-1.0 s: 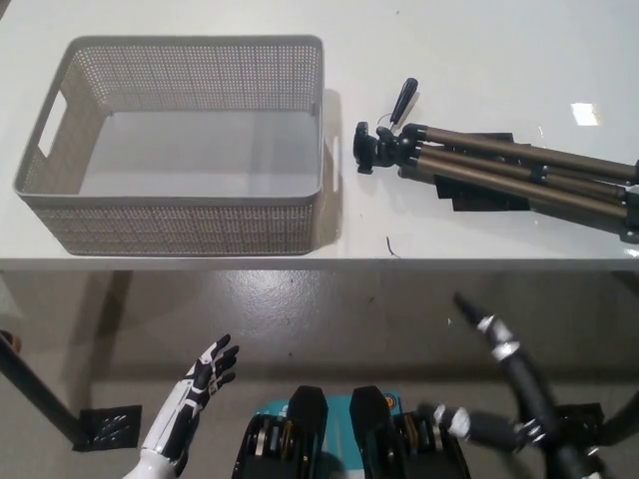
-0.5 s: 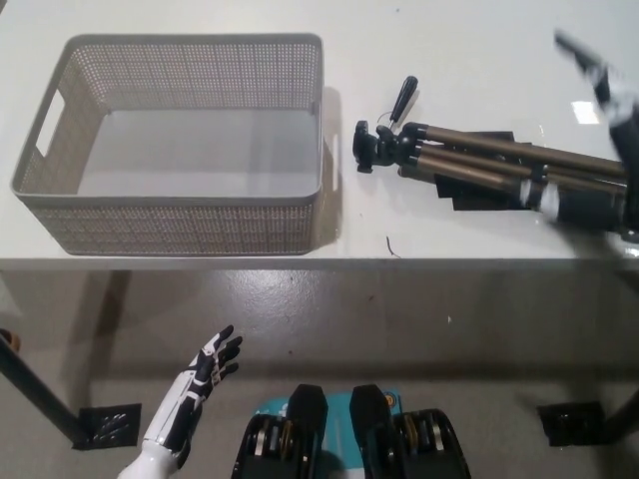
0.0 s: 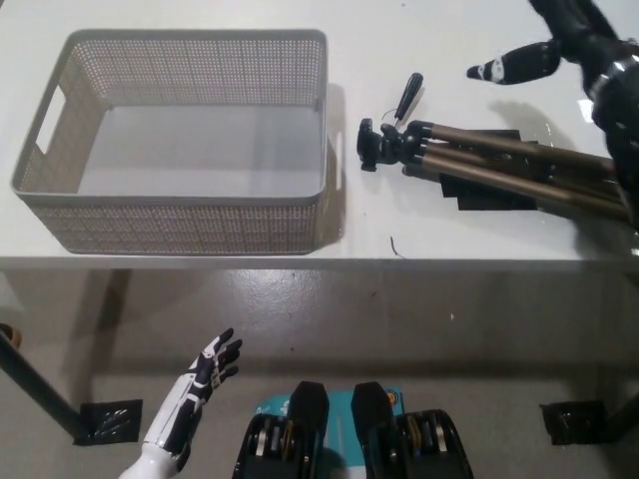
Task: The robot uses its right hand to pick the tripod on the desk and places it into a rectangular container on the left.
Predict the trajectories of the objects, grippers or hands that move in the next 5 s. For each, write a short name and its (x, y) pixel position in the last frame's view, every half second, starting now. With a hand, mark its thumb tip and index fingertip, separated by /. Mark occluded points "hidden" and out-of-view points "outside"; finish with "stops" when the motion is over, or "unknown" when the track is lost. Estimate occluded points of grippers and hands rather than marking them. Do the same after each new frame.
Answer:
bronze and black folded tripod: (521, 175) (517, 175) (506, 176) (502, 179) (502, 178) (501, 178) (507, 175) (524, 167) (547, 152) (543, 88) (573, 20)
left robot hand: (211, 359)/(232, 330) (210, 355)/(231, 325) (208, 346)/(231, 314) (210, 347)/(233, 315) (211, 348)/(235, 315) (212, 348)/(236, 316) (212, 346)/(236, 314) (213, 345)/(237, 312) (215, 343)/(239, 310) (215, 343)/(240, 310) (214, 351)/(239, 319)
right robot hand: (467, 73)/(492, 0) (463, 136)/(475, 51) (456, 166)/(470, 116) (445, 157)/(457, 92) (435, 115)/(445, 38) (445, 188)/(439, 111) (453, 207)/(449, 132) (461, 196)/(475, 129) (473, 177)/(498, 120) (491, 70)/(519, 20) (534, 0)/(561, 0)

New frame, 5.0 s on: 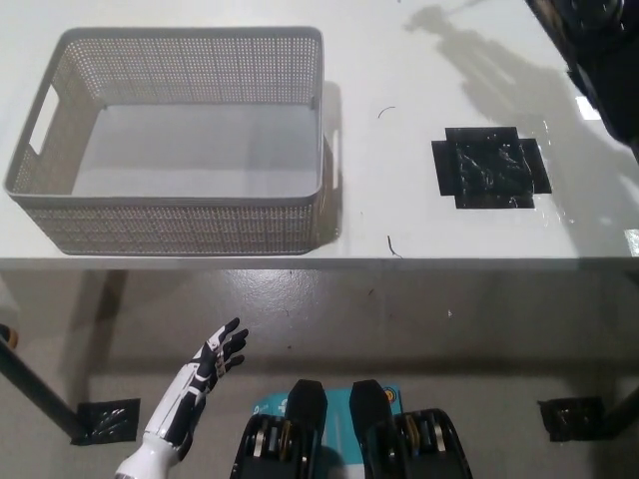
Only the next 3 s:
bronze and black folded tripod: (573, 20) (401, 25) (232, 89) (253, 134) (262, 153) stops
left robot hand: (214, 351)/(239, 319) (217, 356)/(242, 324) (224, 360)/(250, 329) (235, 362)/(262, 331) (241, 363)/(267, 333) (241, 366)/(267, 336) (241, 359)/(267, 330)
right robot hand: (534, 0)/(561, 0) (344, 5)/(369, 0) (151, 100)/(139, 20) (188, 108)/(174, 7) outside (413, 0)/(454, 0) (422, 229)/(470, 165)

